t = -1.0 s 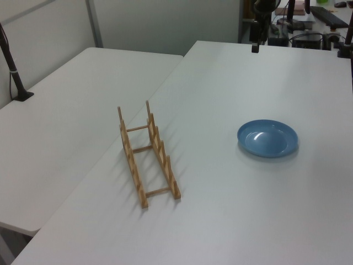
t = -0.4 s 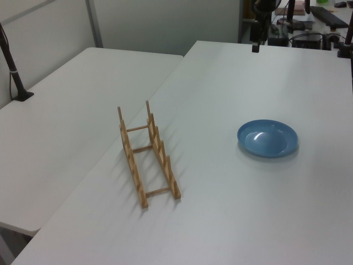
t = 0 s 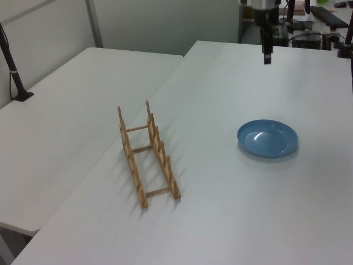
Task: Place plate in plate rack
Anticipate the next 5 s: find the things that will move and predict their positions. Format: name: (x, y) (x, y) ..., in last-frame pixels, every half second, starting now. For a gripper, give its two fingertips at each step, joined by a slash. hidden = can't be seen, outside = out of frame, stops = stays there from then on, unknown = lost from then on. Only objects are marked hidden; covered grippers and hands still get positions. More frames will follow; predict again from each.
blue plate: (268, 138) (268, 138) (268, 138) (269, 137) (257, 126) (231, 103) (191, 83) (159, 86) (147, 105) (146, 122) (145, 131)
gripper: (265, 53)/(267, 63) (265, 92)/(272, 102) (263, 113)/(267, 118) (261, 121)/(264, 125) (254, 114)/(255, 115) (234, 79)/(234, 80) (204, 59)/(204, 59) (183, 65)/(182, 66) (171, 86)/(171, 87) (167, 95)/(166, 96) (171, 95)/(162, 107)

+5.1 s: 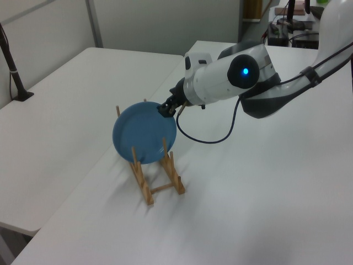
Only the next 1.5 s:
gripper: (172, 92)/(160, 107) (183, 67)/(165, 83) (222, 50)/(211, 63) (259, 47)/(249, 59)

